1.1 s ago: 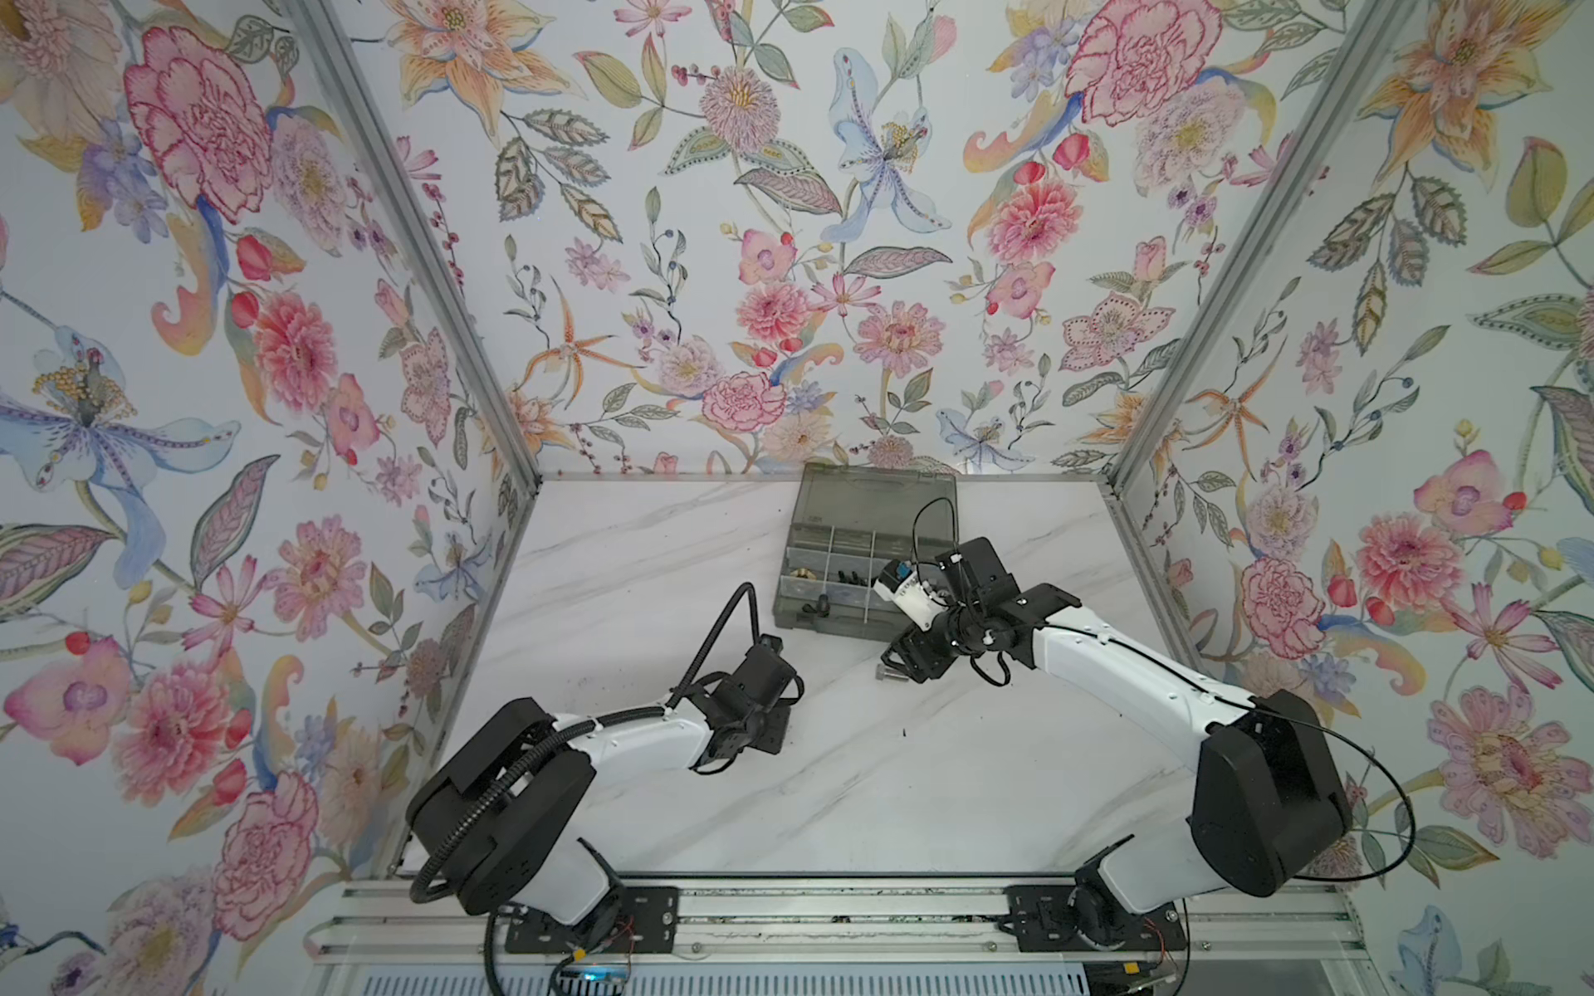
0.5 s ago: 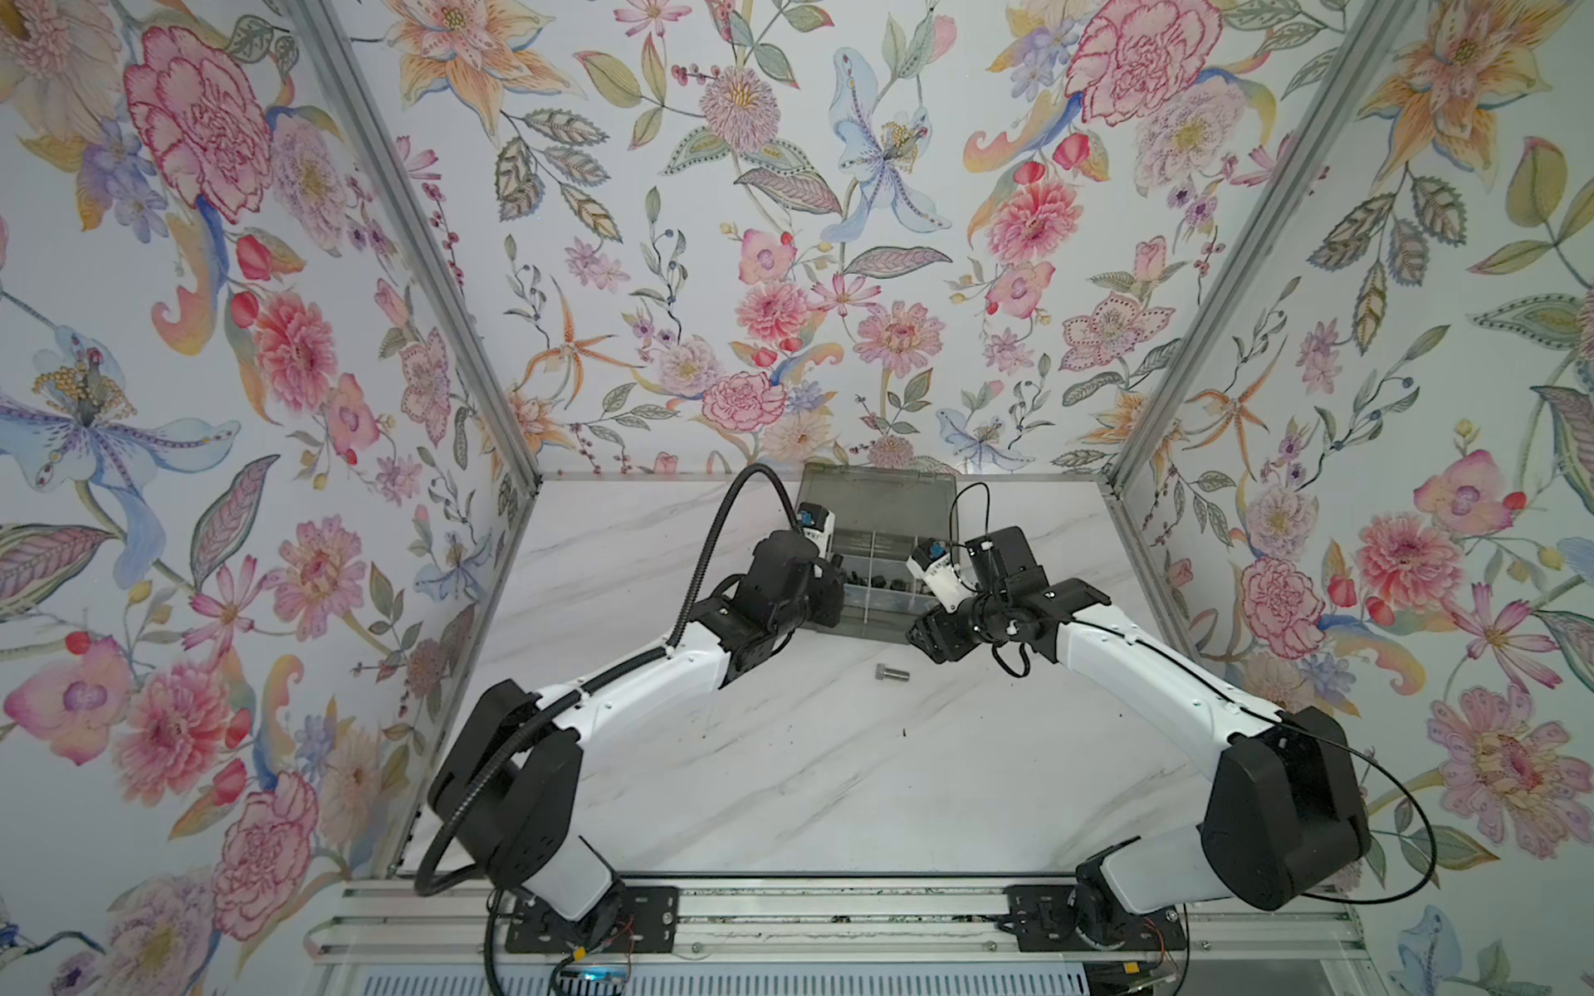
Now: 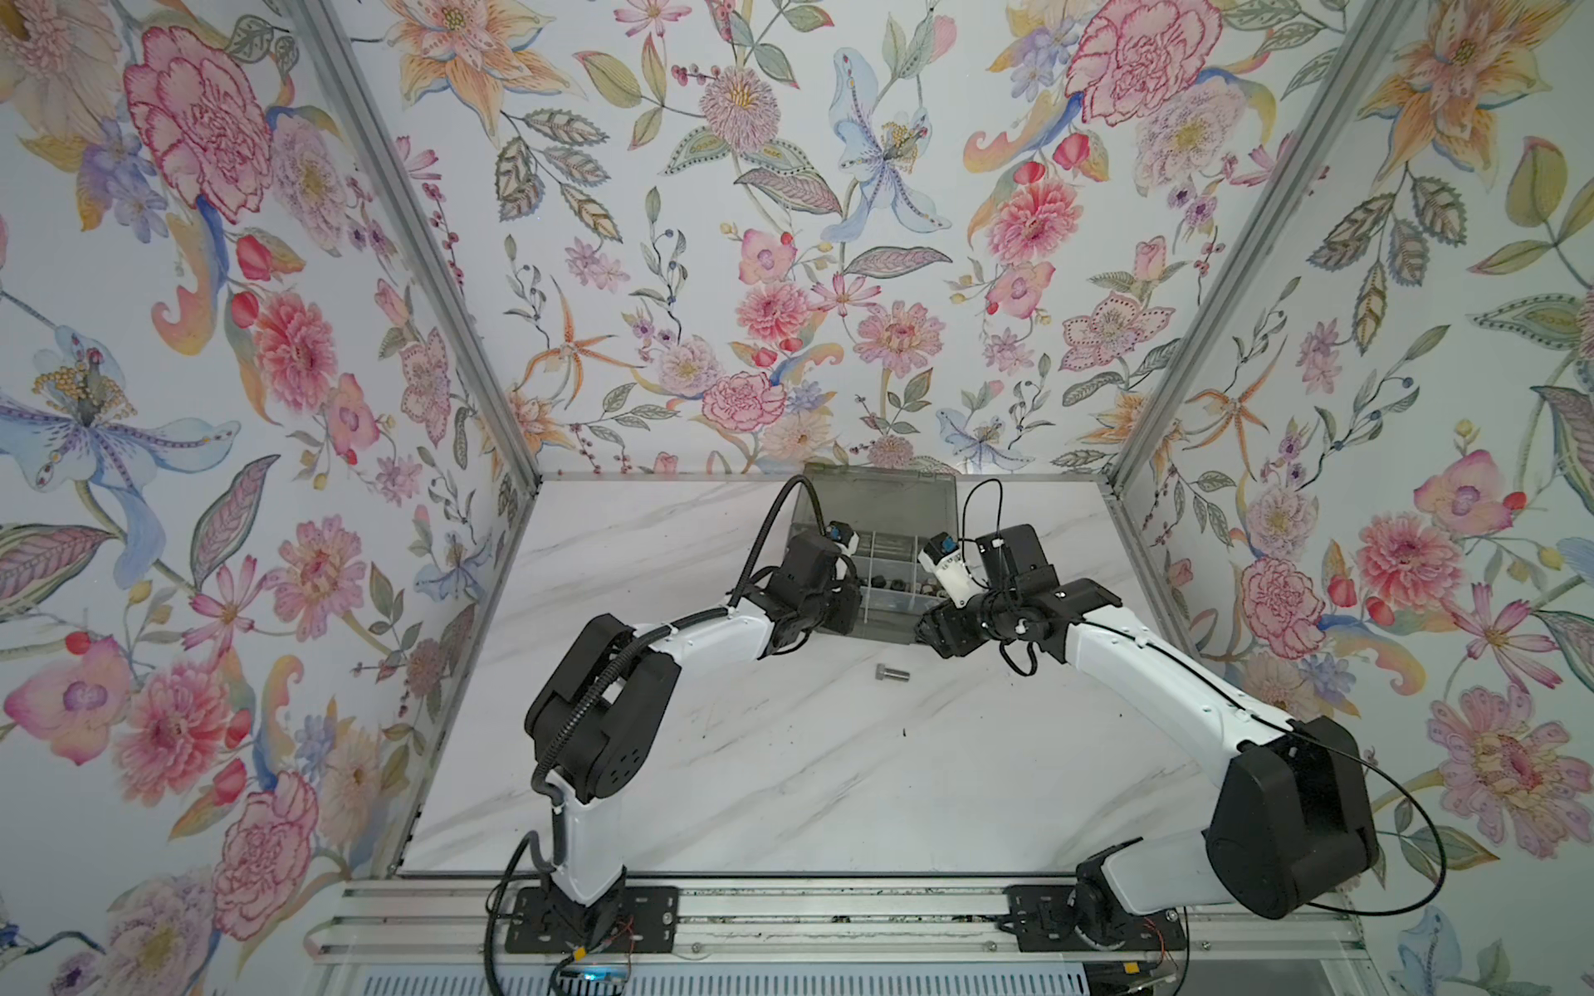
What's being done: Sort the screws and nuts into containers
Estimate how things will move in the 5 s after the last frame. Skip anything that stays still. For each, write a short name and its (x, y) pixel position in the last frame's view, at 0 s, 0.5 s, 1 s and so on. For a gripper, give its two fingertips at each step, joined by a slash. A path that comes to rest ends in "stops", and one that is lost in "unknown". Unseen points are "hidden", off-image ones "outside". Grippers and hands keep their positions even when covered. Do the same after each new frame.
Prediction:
left gripper: (847, 605)/(859, 610) (849, 607)/(862, 612) (839, 603)/(853, 608) (772, 580)/(792, 582) (692, 600)/(731, 600) (663, 604)/(710, 602) (639, 604)/(698, 602) (618, 604)/(687, 600) (599, 603)/(675, 596) (588, 600)/(668, 593) (579, 602)/(659, 594)
right gripper: (917, 630)/(941, 655) (917, 636)/(943, 661) (908, 644)/(935, 668) (881, 665)/(906, 684) (869, 677)/(894, 694) (871, 679)/(894, 694) (890, 634)/(914, 652) (903, 604)/(928, 624) (906, 603)/(931, 623) (903, 605)/(929, 625) (919, 595)/(944, 618)

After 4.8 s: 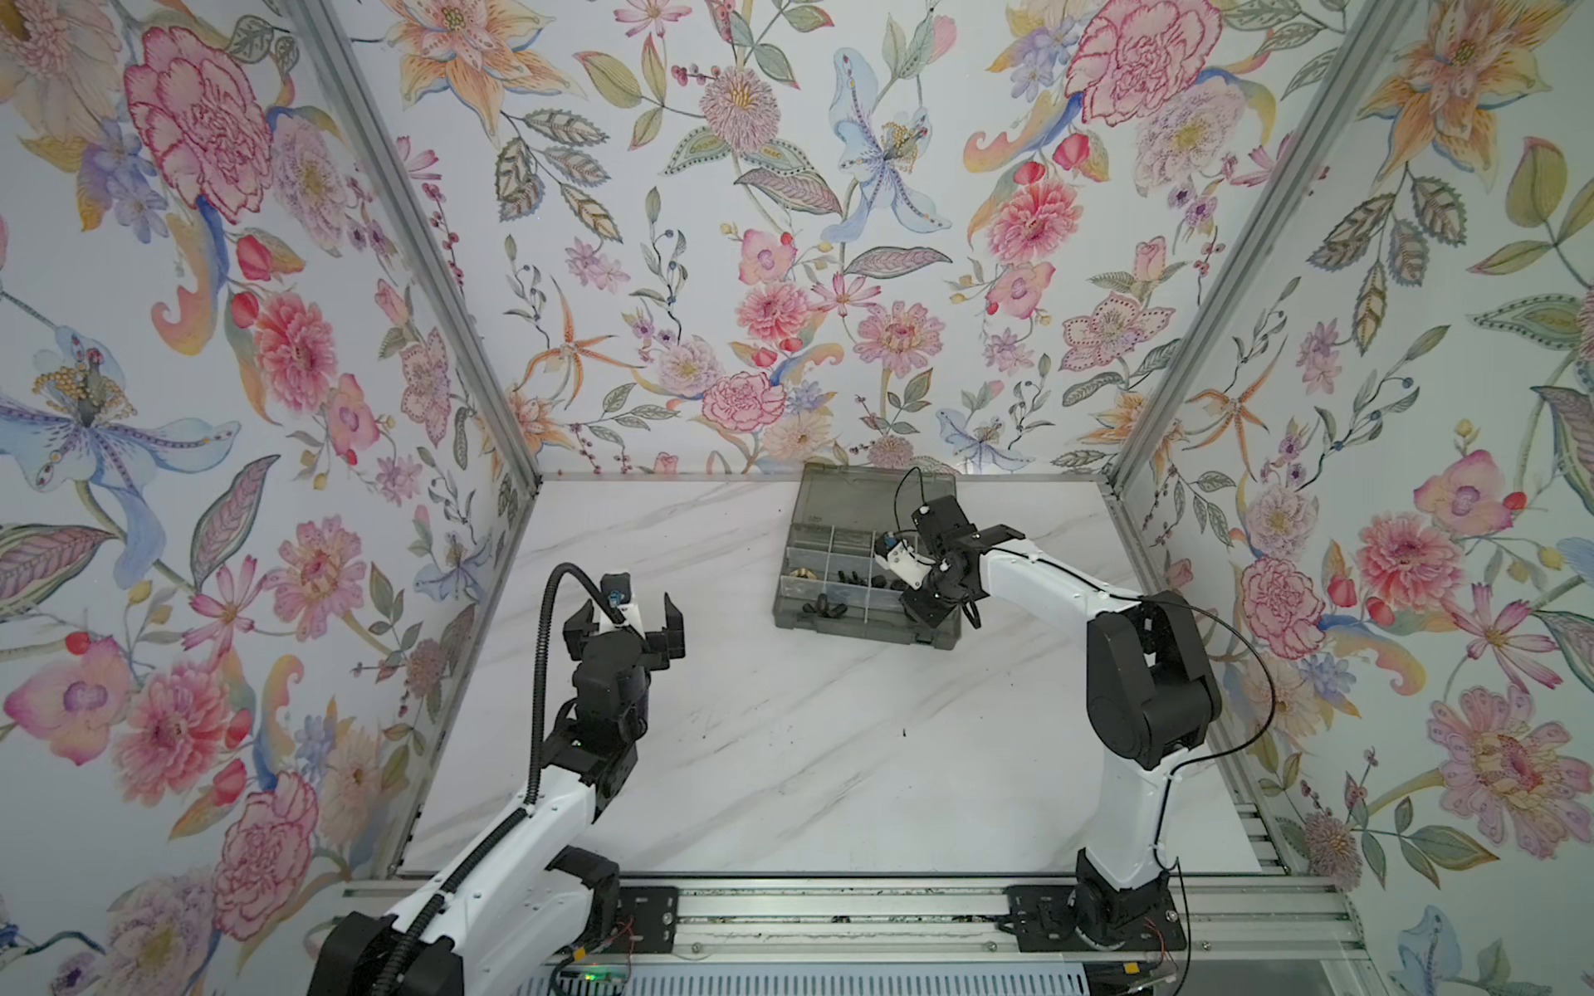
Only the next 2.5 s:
left gripper: (585, 600)/(665, 593) (570, 605)/(650, 595) (561, 614)/(637, 608) (569, 632)/(642, 626) (553, 618)/(628, 608) (553, 618)/(628, 608)
right gripper: (902, 605)/(929, 625) (944, 580)/(966, 608) (1007, 597)/(1014, 635) (1004, 614)/(1003, 660) stops

